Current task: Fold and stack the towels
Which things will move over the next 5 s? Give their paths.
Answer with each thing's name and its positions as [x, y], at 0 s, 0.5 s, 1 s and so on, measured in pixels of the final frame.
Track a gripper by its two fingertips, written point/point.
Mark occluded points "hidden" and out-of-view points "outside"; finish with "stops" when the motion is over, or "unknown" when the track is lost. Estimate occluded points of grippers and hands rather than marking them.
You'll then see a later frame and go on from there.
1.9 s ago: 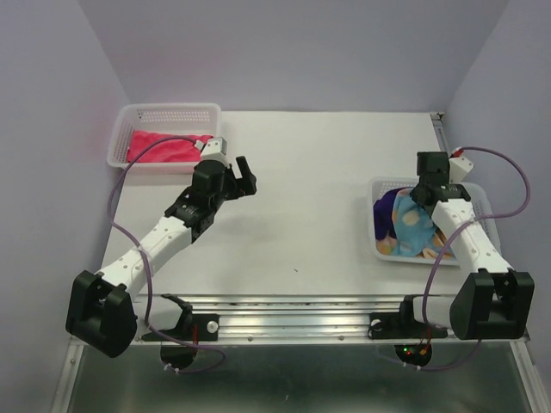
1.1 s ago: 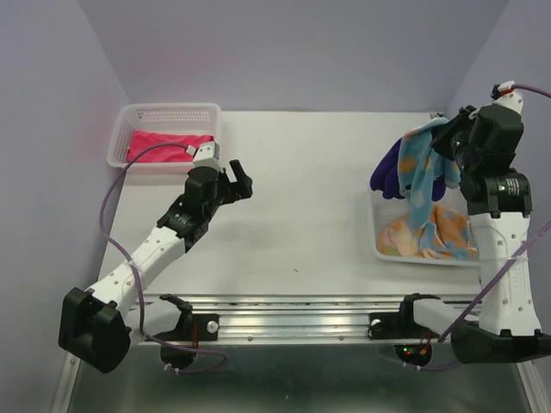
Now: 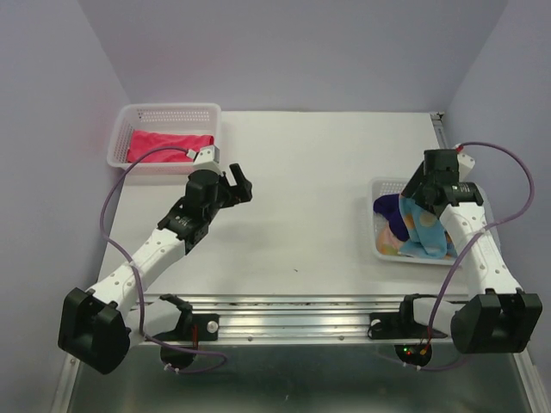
blue polka-dot Mickey towel: [425, 228] [425, 224] [426, 221] [426, 221] [425, 221] [429, 213] [426, 176] [356, 165] [261, 205] [285, 229] [286, 226]
purple towel: [399, 215] [399, 215] [399, 215] [399, 215] [399, 215] [399, 213] [404, 206] [411, 208] stops
robot's left gripper: [223, 188]/[250, 183] [224, 190]/[250, 185] [222, 190]/[249, 185] [222, 188]/[248, 184] [221, 189]/[248, 185] [220, 189]/[247, 184] [219, 188]/[246, 183] [215, 190]/[241, 184] [204, 207]/[227, 195] [210, 219]/[234, 205] [223, 237]/[246, 226]
robot's right gripper: [415, 195]/[441, 210] [415, 213]/[427, 221] [430, 206]/[433, 207] [438, 180]/[445, 184] [424, 208]/[430, 212] [432, 206]/[432, 206] [475, 108]/[475, 108] [342, 115]/[342, 115] [277, 159]/[277, 159] [308, 181]/[332, 182] [306, 253]/[333, 247]

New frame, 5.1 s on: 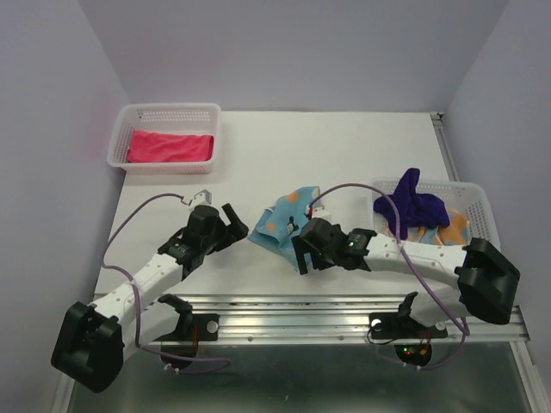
blue polka-dot Mickey towel: [287, 225] [290, 224] [291, 224] [297, 230] [306, 237] [306, 237] [307, 237] [305, 235] [300, 226] [287, 213] [278, 218]
robot's left gripper: [224, 239]/[247, 228] [228, 238]/[250, 227] [233, 237]/[255, 227] [240, 236]/[261, 228] [259, 241]/[280, 237] [269, 241]/[291, 239] [275, 246]/[292, 244] [284, 245]/[284, 245] [287, 205]/[287, 205] [258, 150]/[258, 150] [235, 168]/[235, 168]
robot's right gripper: [301, 263]/[328, 255] [302, 267]/[309, 265] [311, 260]/[311, 260] [329, 259]/[329, 259] [341, 278]/[341, 278] [343, 277]/[343, 277] [342, 279]/[342, 279] [341, 278]/[341, 278] [333, 227]/[333, 227] [331, 165]/[331, 165] [317, 187]/[317, 187]

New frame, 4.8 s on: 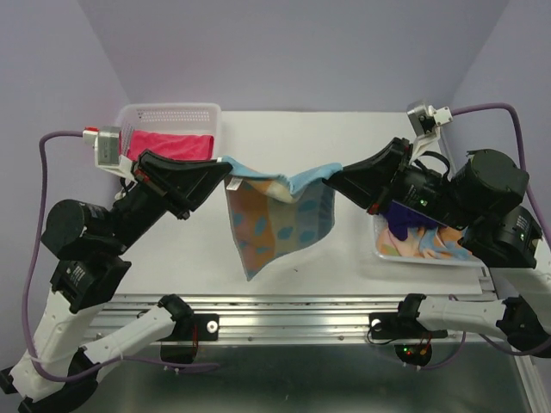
blue polka-dot Mickey towel: [278, 209] [277, 232] [279, 223] [281, 197] [281, 199] [281, 218] [281, 225] stops
robot's left gripper: [235, 159]/[235, 159] [230, 175]/[230, 175] [260, 152]/[260, 152] [246, 130]/[246, 130] [247, 136]/[247, 136] [244, 181]/[244, 181] [242, 215]/[242, 215] [241, 237]/[241, 237] [241, 248]/[242, 248] [227, 238]/[247, 226] [238, 204]/[260, 196]
robot's right gripper: [322, 173]/[322, 173] [319, 185]/[319, 185] [305, 157]/[305, 157] [315, 133]/[315, 133] [308, 141]/[308, 141] [313, 188]/[313, 188] [314, 227]/[314, 227] [318, 249]/[318, 249] [316, 260]/[323, 261] [311, 247]/[333, 246] [310, 208]/[335, 208]

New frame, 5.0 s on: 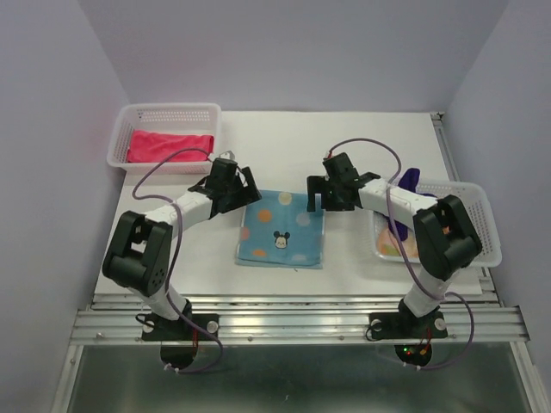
blue polka-dot Mickey towel: [281, 229] [281, 229] [283, 226] [283, 232] [282, 241] [282, 250] [282, 255] [282, 255] [282, 256] [284, 255] [286, 253]
robot's left gripper: [238, 204]/[260, 196] [245, 194]/[257, 190] [254, 190]/[254, 190] [249, 197]/[249, 197] [246, 214]/[246, 214] [243, 238]/[243, 238] [243, 245]/[243, 245] [229, 255]/[247, 245] [237, 256]/[255, 249] [241, 256]/[255, 253] [251, 249]/[251, 249]
robot's right gripper: [310, 208]/[335, 208] [318, 201]/[341, 201] [323, 196]/[325, 196] [324, 203]/[324, 203] [322, 223]/[322, 223] [322, 250]/[322, 250] [321, 258]/[321, 258] [316, 271]/[333, 270] [315, 267]/[332, 265] [316, 265]/[334, 262] [318, 261]/[336, 256]

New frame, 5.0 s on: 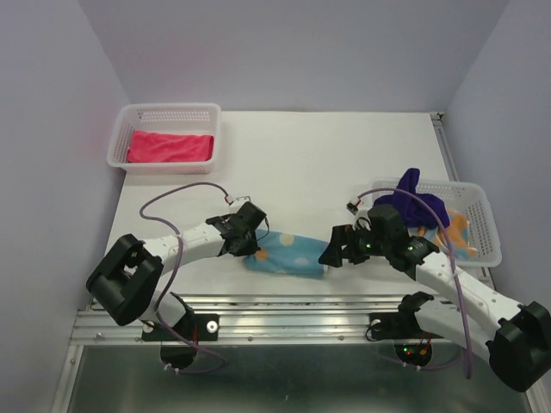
blue polka-dot Mickey towel: [286, 253] [285, 202] [242, 153] [224, 126] [202, 127] [191, 135] [184, 141] [180, 144] [176, 145] stops
robot's left gripper: [251, 249]/[251, 249] [259, 181]/[259, 181] [221, 131]/[221, 131] [201, 99]/[201, 99] [168, 112]/[168, 112] [159, 124]/[159, 124] [153, 121]/[153, 121] [133, 126]/[160, 130] [158, 104]/[187, 98] [220, 192]/[245, 187] [214, 185]/[239, 179]
robot's right gripper: [318, 261]/[336, 256] [322, 251]/[342, 246] [323, 248]/[345, 243] [324, 247]/[346, 243] [325, 247]/[347, 243] [324, 248]/[347, 244] [325, 250]/[348, 247] [326, 249]/[350, 246] [355, 199]/[384, 206] [398, 190]/[425, 204] [415, 199]/[415, 199]

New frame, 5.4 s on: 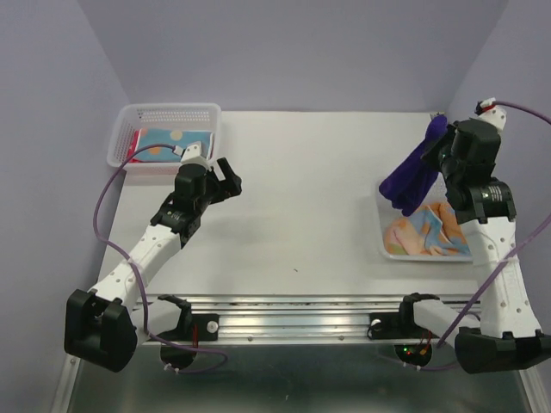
purple towel: [414, 169] [305, 178] [264, 202] [297, 217] [297, 217] [297, 217] [297, 217] [299, 219] [308, 223] [314, 225] [314, 224]
robot's left gripper: [214, 186]/[239, 179] [207, 187]/[232, 178] [187, 208]/[207, 190] [205, 219]/[227, 203] [210, 229]/[231, 214] [209, 229]/[229, 212] [213, 230]/[234, 214] [231, 231]/[251, 219] [256, 248]/[276, 241] [290, 244]/[310, 244] [290, 244]/[310, 240]
robot's right gripper: [430, 142]/[430, 142] [318, 134]/[318, 134] [289, 164]/[290, 164] [310, 181]/[335, 184] [254, 239]/[279, 227] [250, 227]/[267, 223] [266, 224]/[266, 224] [300, 213]/[300, 213] [349, 238]/[349, 238] [344, 250]/[344, 250] [344, 250]/[344, 250]

